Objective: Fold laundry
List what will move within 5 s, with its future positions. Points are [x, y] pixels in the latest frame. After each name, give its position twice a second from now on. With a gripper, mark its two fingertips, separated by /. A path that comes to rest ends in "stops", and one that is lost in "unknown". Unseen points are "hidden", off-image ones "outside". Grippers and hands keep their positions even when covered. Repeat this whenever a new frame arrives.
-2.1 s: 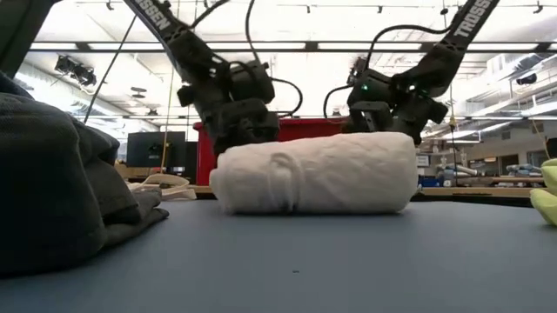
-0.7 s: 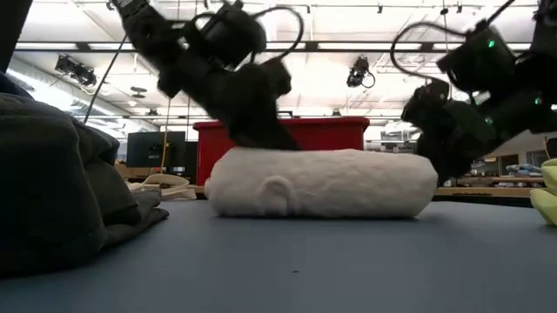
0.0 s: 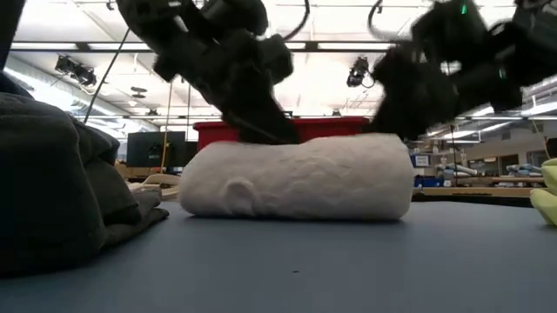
white folded towel: [298, 178] [298, 179] [298, 180] [298, 180] [296, 180] [295, 180] [295, 180] [295, 180] [295, 181] [293, 182] [284, 184]
yellow folded cloth: [547, 193] [547, 193] [546, 193] [537, 193] [496, 192] [487, 190] [487, 189] [468, 146] [393, 81] [317, 110] [291, 127]
robot's left gripper: [296, 152]/[293, 140] [302, 158]/[302, 145] [285, 24]/outside [277, 36]/[276, 8] [253, 69]/[251, 54] [257, 72]/[259, 56] [253, 73]/[258, 55] [254, 73]/[259, 55] [242, 34]/[243, 9] outside [236, 57]/[233, 34]
robot's right gripper: [339, 136]/[339, 136] [365, 166]/[365, 166] outside outside [462, 190]/[462, 191] [474, 144]/[479, 161] [472, 222]/[475, 227] [467, 133]/[468, 137] outside/[388, 5] [298, 78]/[298, 86] [269, 153]/[270, 159]

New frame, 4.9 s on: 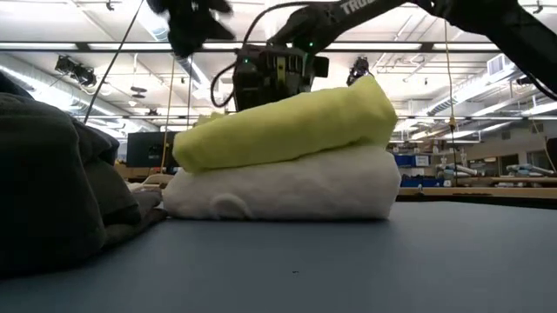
red plastic bin: hidden [281, 153] [281, 153] hidden hidden hidden hidden [308, 137] [305, 146] stops
robot's left gripper: [233, 33]/[229, 6] [238, 136]/[235, 124] [225, 137]/[221, 126] [225, 113]/[220, 98] [241, 80]/[245, 77] [223, 98]/[231, 99] [219, 106]/[227, 108] [234, 97]/[241, 97] [242, 90]/[249, 89] [250, 120]/[256, 118] [266, 119]/[270, 106]
robot's right gripper: [266, 146]/[266, 152] [300, 74]/[306, 96] [288, 110]/[295, 119] [291, 95]/[295, 104] [299, 67]/[305, 72] [300, 101]/[307, 97] [312, 132]/[315, 132] [351, 102]/[350, 105] [382, 114]/[377, 119] [365, 68]/[361, 89] [380, 111]/[385, 116]

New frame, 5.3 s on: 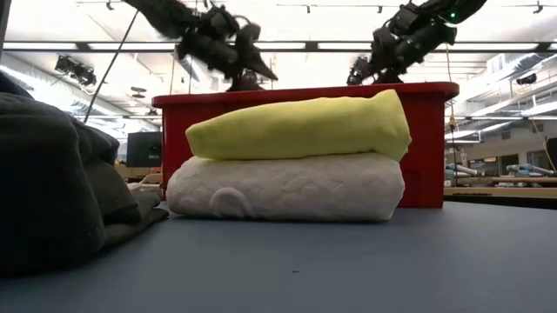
white folded towel: [286, 187] [286, 187] [286, 187] [286, 187] [286, 187] [278, 188] [272, 189] [271, 188] [276, 111] [281, 50] hidden
yellow folded cloth: [299, 128] [299, 128] [299, 128] [299, 128] [299, 128] [290, 133] [283, 138] [282, 141] [288, 65] [292, 3] hidden
robot's left gripper: [273, 97]/[278, 83] [248, 58]/[254, 41] [209, 48]/[218, 14] [183, 128]/[206, 74] [214, 169]/[240, 117] [215, 187]/[243, 139] [227, 209]/[253, 167] [262, 173]/[266, 158] [268, 32]/[266, 12] [277, 17]/[279, 6] [295, 107]/[299, 101]
robot's right gripper: [356, 84]/[361, 95] [348, 28]/[348, 46] outside/[341, 1] outside/[373, 16] [374, 77]/[407, 98] [354, 134]/[399, 173] [305, 177]/[338, 221] [306, 161]/[316, 177] [314, 36]/[318, 54] [311, 24]/[316, 36] [323, 108]/[329, 114]

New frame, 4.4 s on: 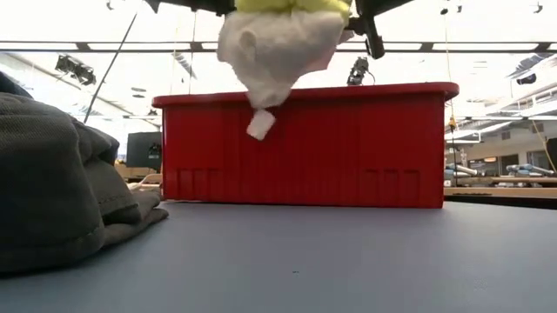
gray folded trousers: [63, 185] [63, 185] [63, 185] [63, 185] [63, 185] [63, 185] [63, 185] [63, 185] [63, 185] [63, 185] [81, 183]
navy folded garment: [10, 87] [10, 87] [10, 87] [10, 87] [10, 87] [10, 87] [10, 87] [10, 87] [10, 87] [11, 86] [27, 83]
robot's left gripper: [280, 9]/outside [292, 85]/[296, 78] [290, 160]/[300, 147] [275, 158]/[287, 139] [276, 104]/[284, 87] [270, 68]/[276, 52] [256, 52]/[261, 36] [195, 25]/[204, 3] [92, 16]/outside outside outside
robot's right gripper: [308, 17]/[313, 31] [322, 84]/[327, 92] [331, 145]/[351, 158] [355, 111]/[379, 129] [294, 106]/[303, 119] [292, 171]/[301, 177] [325, 132]/[332, 138] [303, 39]/[310, 55] outside outside outside/[254, 31]

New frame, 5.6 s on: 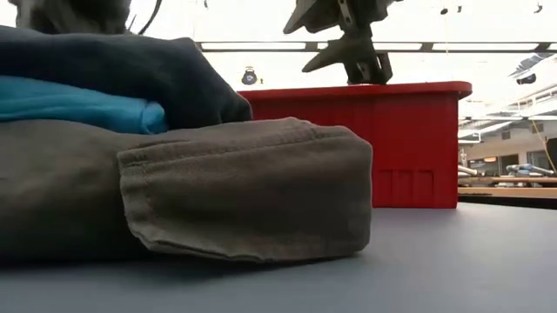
gray folded trousers: [180, 190] [178, 189] [178, 189] [181, 182] [183, 176] [182, 140] [181, 63] [209, 37] hidden hidden hidden
navy folded garment: [117, 74] [113, 75] [115, 76] [113, 62] [111, 49] [101, 32] [48, 9] hidden hidden hidden hidden
turquoise folded cloth: [78, 105] [77, 103] [77, 104] [76, 96] [74, 89] [83, 54] [70, 10] hidden hidden hidden hidden
robot's left gripper: [77, 150]/[105, 91] outside/[26, 24] outside/[50, 140] outside/[55, 191] [68, 241]/[99, 208] [143, 174]/[147, 163] [197, 63]/[198, 53] [222, 28]/[224, 21] [258, 63]/[260, 59] [266, 130]/[269, 127] [246, 126]/[255, 119]
robot's right gripper: [288, 30]/[304, 66] [270, 67]/[297, 105] [280, 42]/[320, 107] [234, 128]/[295, 194] [189, 170]/[237, 238] [210, 132]/[219, 147] [230, 54]/[236, 68] [259, 23]/[262, 33] [286, 52]/[288, 59] [302, 134]/[306, 139] [311, 133]/[331, 150]

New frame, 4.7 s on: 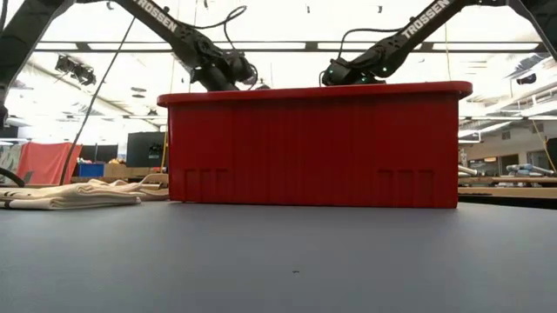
red plastic bin: [314, 145] [313, 145] [312, 145] [312, 145] [311, 150] [293, 149] stops
robot's left gripper: [259, 143]/[265, 139] [238, 103]/[246, 97] [203, 21]/[198, 10] [208, 82]/[207, 81] [261, 124]/[261, 124] [249, 143]/[250, 143] [246, 104]/[246, 104] [242, 16]/[242, 15] [191, 27]/[191, 27] [146, 76]/[146, 76] [141, 67]/[141, 67]
robot's right gripper: [305, 144]/[312, 152] [320, 116]/[342, 133] outside/[357, 19] [429, 47]/[426, 64] [384, 115]/[386, 115] [360, 129]/[360, 129] [345, 105]/[345, 105] [337, 10]/[337, 10] outside [405, 25]/[405, 25] [421, 47]/[421, 47]

